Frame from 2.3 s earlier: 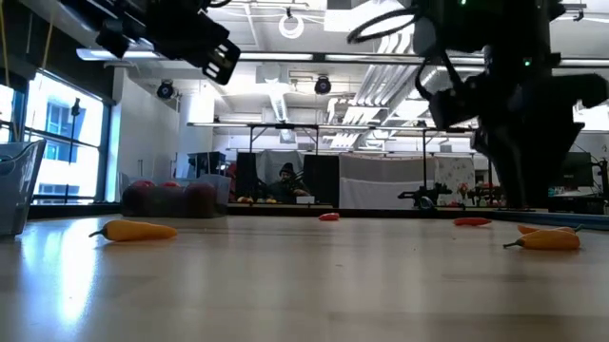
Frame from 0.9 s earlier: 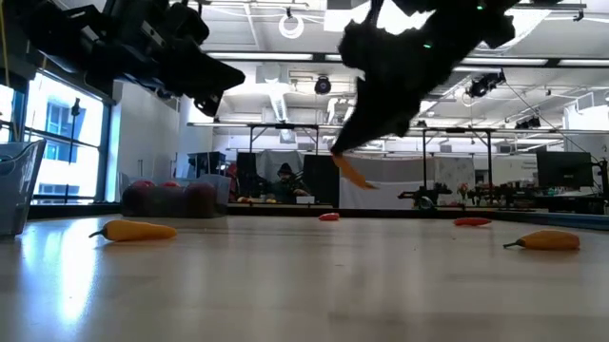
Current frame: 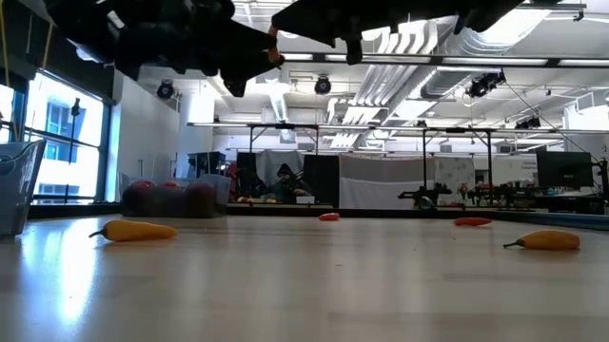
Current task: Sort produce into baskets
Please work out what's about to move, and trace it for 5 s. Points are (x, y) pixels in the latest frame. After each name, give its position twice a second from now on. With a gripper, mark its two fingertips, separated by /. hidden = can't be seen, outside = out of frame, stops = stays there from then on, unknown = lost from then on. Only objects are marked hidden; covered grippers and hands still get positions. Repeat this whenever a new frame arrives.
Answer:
slim orange pepper: (273, 46) (272, 45) (259, 42) hidden hidden hidden hidden hidden hidden hidden hidden
red pepper: (472, 221) (472, 221) (472, 221) (472, 221) (472, 221) (472, 221) (472, 221) (472, 221) (472, 221) (459, 210) (392, 153)
robot's left gripper: (282, 59)/(274, 44) (293, 50)/(291, 44) (280, 50)/(279, 49) (107, 34)/(106, 33) outside outside outside (163, 101)/(163, 101) (220, 137)/(220, 137) (232, 137)/(232, 137) (252, 107)/(252, 107)
robot's right gripper: (273, 22)/(273, 22) (273, 21)/(273, 21) (272, 12)/(282, 23) (275, 45)/(286, 55) (285, 78)/(295, 85) (301, 110)/(314, 118) (348, 140)/(359, 142) (436, 185)/(442, 182) (471, 216)/(473, 212) (472, 228)/(473, 225) (428, 214)/(429, 214)

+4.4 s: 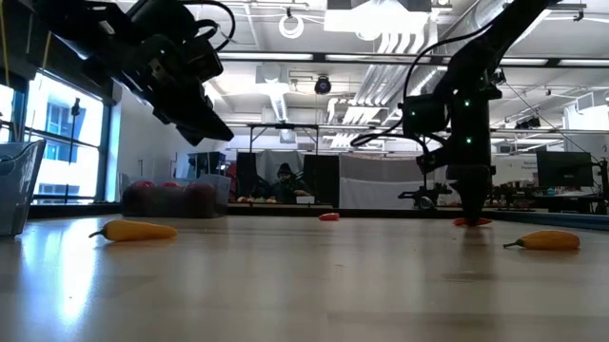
red pepper: (472, 221) (405, 164) (339, 107) (301, 63) (301, 60) (300, 54) (299, 49) (276, 36) (121, 39) hidden hidden
robot's left gripper: (230, 139)/(230, 139) (250, 112)/(250, 112) (261, 95)/(260, 94) (276, 58)/(273, 47) (306, 41)/(303, 27) (307, 39)/(305, 27) (307, 36)/(305, 28) (303, 25)/(303, 24) (163, 19)/(162, 17) outside outside
robot's right gripper: (472, 227)/(474, 223) (454, 220)/(454, 220) (316, 128)/(316, 128) (297, 66)/(297, 67) (296, 63)/(296, 63) (295, 55)/(295, 55) (294, 48)/(294, 49) (294, 58)/(299, 67) (300, 83)/(307, 93) (301, 86)/(308, 96) (309, 107)/(320, 120)

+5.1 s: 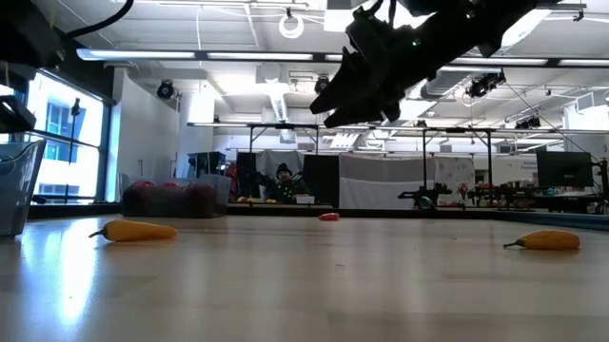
orange pepper: (548, 240) (548, 240) (548, 240) (548, 240) (467, 206) (414, 161) (368, 114) (323, 67) (322, 65) (317, 62) (196, 79)
robot's left gripper: outside outside (146, 66)/(146, 66) (241, 84)/(241, 84) (270, 101)/(270, 101) (278, 89)/(278, 89) (307, 61)/(301, 49) (321, 52)/(316, 39) (336, 49)/(332, 38) (331, 50)/(331, 50) (245, 62)/(245, 62)
robot's right gripper: (311, 111)/(323, 124) (399, 137)/(393, 147) (566, 204)/(537, 209) (577, 239)/(551, 239) (519, 220)/(515, 221) (335, 116)/(335, 116) (321, 69)/(321, 69) (321, 66)/(321, 66) (320, 63)/(320, 63) (320, 71)/(323, 74) (332, 119)/(342, 128)

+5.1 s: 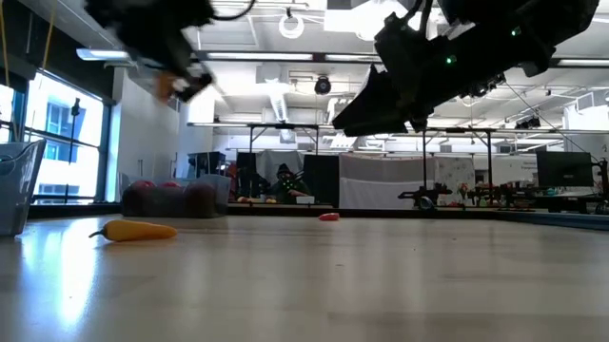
red pepper: (329, 217) (329, 217) (329, 217) (329, 217) (329, 217) (329, 217) (281, 199) (233, 181) (212, 143) (207, 137) (128, 89)
robot's left gripper: (200, 72)/(200, 71) outside outside outside outside (147, 35)/(147, 35) (217, 87)/(216, 87) (209, 126)/(206, 122) (205, 135)/(197, 129) (201, 131)/(199, 130) (150, 95)/(150, 95)
robot's right gripper: (334, 125)/(344, 133) (329, 132)/(338, 142) (333, 151)/(341, 156) (340, 157)/(346, 157) (337, 200)/(337, 196) (337, 222)/(335, 221) (326, 213)/(326, 213) (246, 194)/(247, 194) (220, 150)/(220, 150) (215, 148)/(216, 148) (211, 155)/(228, 163)

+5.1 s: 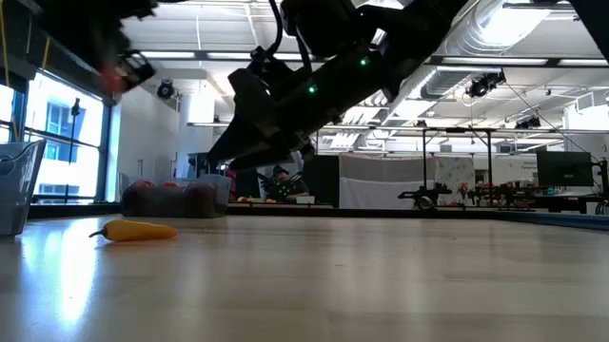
orange pepper: (137, 231) (137, 231) (137, 231) (137, 231) (133, 188) (128, 134) (131, 115) (128, 107) hidden hidden hidden
robot's left gripper: (119, 77)/(119, 77) outside outside outside outside (46, 91)/(26, 79) (103, 125)/(79, 106) (117, 124)/(108, 115) (63, 92)/(62, 91) outside outside
robot's right gripper: (210, 158)/(230, 166) (203, 156)/(224, 164) (200, 155)/(212, 166) (169, 197)/(176, 203) (148, 236)/(150, 236) (150, 144)/(150, 145) (154, 118)/(154, 118) (152, 115)/(153, 115) (141, 109)/(156, 118) (151, 127)/(167, 136) (178, 164)/(178, 164)

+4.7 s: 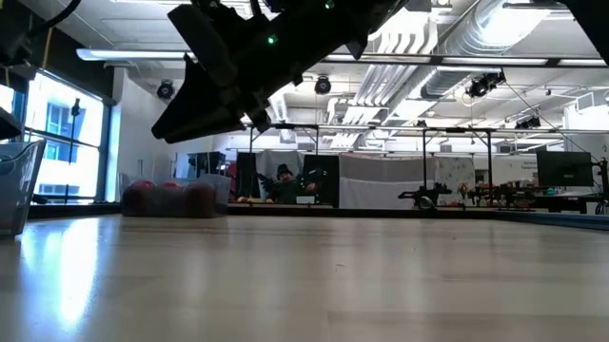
robot's left gripper: outside outside (19, 67)/(19, 66) (180, 46)/(180, 46) (199, 67)/(199, 67) (199, 69)/(199, 69) (176, 76)/(176, 76) (165, 87)/(165, 87) (164, 97)/(164, 97) (167, 117)/(167, 117) (167, 117)/(167, 117)
robot's right gripper: (157, 132)/(166, 137) (176, 171)/(176, 171) (238, 141)/(238, 141) (351, 108)/(351, 108) (424, 105)/(424, 105) (445, 111)/(445, 111) (456, 106)/(456, 106) (463, 88)/(463, 88) (462, 106)/(462, 106) (460, 113)/(460, 113) (460, 113)/(460, 113)

